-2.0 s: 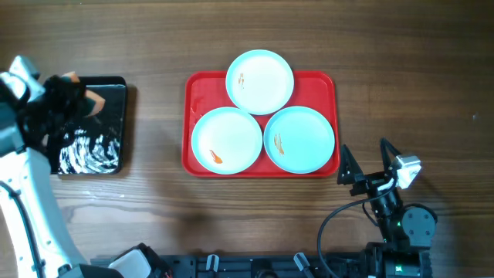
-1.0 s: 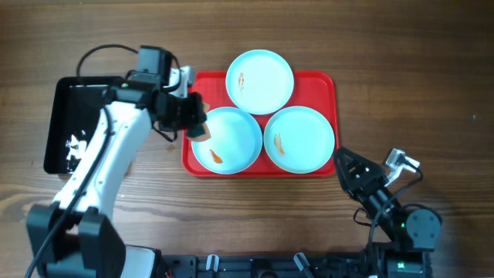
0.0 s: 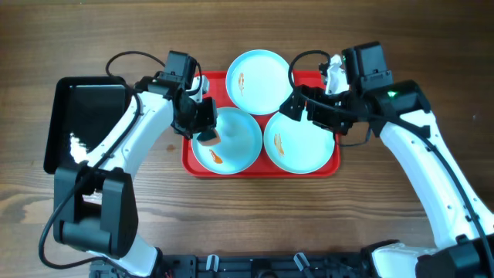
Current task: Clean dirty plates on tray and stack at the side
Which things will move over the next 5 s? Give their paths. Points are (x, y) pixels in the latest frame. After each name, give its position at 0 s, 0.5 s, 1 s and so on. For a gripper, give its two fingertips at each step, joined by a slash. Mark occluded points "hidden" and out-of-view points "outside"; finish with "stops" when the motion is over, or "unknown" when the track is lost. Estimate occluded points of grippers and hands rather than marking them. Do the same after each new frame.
orange sponge: (209, 132) (210, 136) (211, 137) (211, 137) (211, 137) (214, 138) (219, 139) (217, 142) (222, 143) (228, 143) (232, 143)
robot's left gripper: (213, 125)/(213, 125) (215, 129)/(215, 129) (215, 129)/(216, 129) (215, 129)/(216, 129) (215, 130)/(216, 129) (218, 131)/(218, 131) (224, 133)/(225, 133) (223, 135)/(223, 135) (226, 133)/(226, 133) (232, 136)/(232, 136) (234, 137)/(234, 137)
robot's right gripper: (281, 110)/(313, 120) (274, 113)/(282, 115) (258, 123)/(267, 124) (256, 124)/(265, 123) (250, 130)/(258, 129) (254, 129)/(254, 129) stops

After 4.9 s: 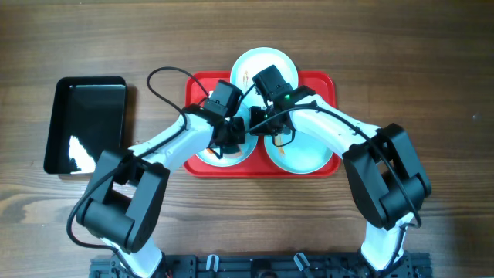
orange sponge: (232, 144) (232, 142) (230, 140) (222, 135) (209, 134) (212, 137) (218, 142) (223, 141) (215, 136) (205, 129) (218, 139)
robot's left gripper: (234, 137)/(234, 137) (231, 134)/(231, 134) (231, 133)/(231, 133) (217, 133)/(217, 133) (198, 125)/(198, 125) (213, 129)/(213, 129) (223, 134)/(223, 134) (229, 132)/(229, 132) (212, 129)/(212, 129) (196, 126)/(196, 126) (225, 137)/(226, 137)

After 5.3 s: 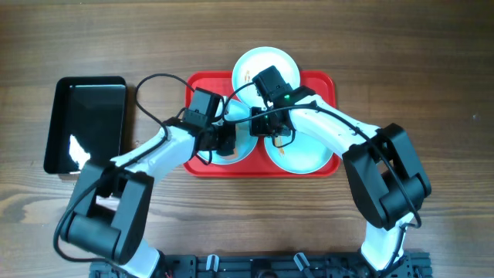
orange sponge: (226, 145) (224, 137) (218, 130) (213, 127) (221, 132) (220, 132) (220, 133) (220, 133) (221, 132) (226, 132) (233, 134)
robot's left gripper: (232, 137)/(232, 137) (239, 131)/(240, 131) (211, 119)/(211, 120) (206, 122)/(212, 123) (216, 127)/(226, 128) (210, 125)/(227, 128) (211, 125)/(225, 127) (212, 127)/(225, 129) (215, 126)/(223, 128) (222, 129)/(222, 129) (236, 131)/(236, 131)

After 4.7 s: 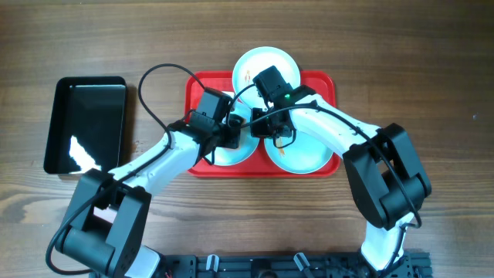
orange sponge: (231, 133) (234, 135) (231, 137) (227, 138) (230, 141) (234, 142) (221, 131) (206, 124) (208, 114) (217, 107) (215, 118)
robot's left gripper: (232, 130)/(232, 130) (237, 132)/(237, 132) (226, 134)/(226, 134) (209, 131)/(209, 132) (244, 144)/(244, 144) (234, 148)/(235, 148) (214, 137)/(214, 137) (194, 120)/(194, 120) (201, 105)/(201, 105) (216, 103)/(216, 103) (222, 129)/(222, 129)

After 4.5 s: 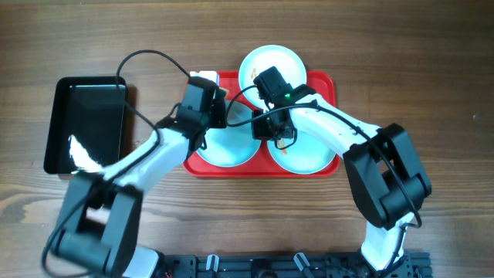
orange sponge: (217, 107) (215, 118) (214, 128) (208, 134) (206, 120) (211, 113) (198, 123) (187, 133) (195, 136) stops
light blue plate: (228, 134) (227, 133) (226, 132) (225, 131) (224, 127) (228, 132) (229, 134) (232, 133) (249, 128) (258, 128) (261, 123)
robot's left gripper: (216, 103)/(216, 103) (222, 129)/(222, 129) (218, 139)/(218, 139) (199, 130)/(200, 130) (195, 112)/(195, 112) (206, 99)/(206, 99) (198, 104)/(198, 104) (181, 132)/(181, 132) (194, 134)/(194, 134) stops
robot's right gripper: (260, 135)/(260, 135) (260, 135)/(261, 135) (260, 135)/(260, 135) (259, 135)/(260, 135) (258, 136)/(259, 136) (261, 136)/(262, 136) (262, 135)/(262, 135) (265, 133)/(266, 133) (281, 121)/(281, 121) (294, 119)/(294, 119) (284, 107)/(284, 107)

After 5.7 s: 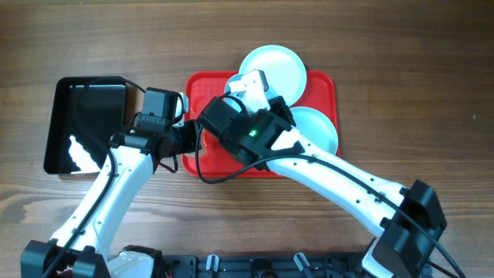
light blue plate: (255, 104) (255, 95) (256, 86) (249, 91) (262, 95) (323, 83) (379, 86) (395, 97) (402, 103) stops
robot's right gripper: (280, 102)/(280, 102) (282, 95)/(282, 95) (277, 83)/(277, 83) (273, 85)/(273, 85) (292, 94)/(292, 94) (368, 89)/(369, 90) (416, 106)/(416, 106) (415, 119)/(415, 119) (424, 128)/(425, 131) (408, 119)/(413, 126) (308, 83)/(337, 95)

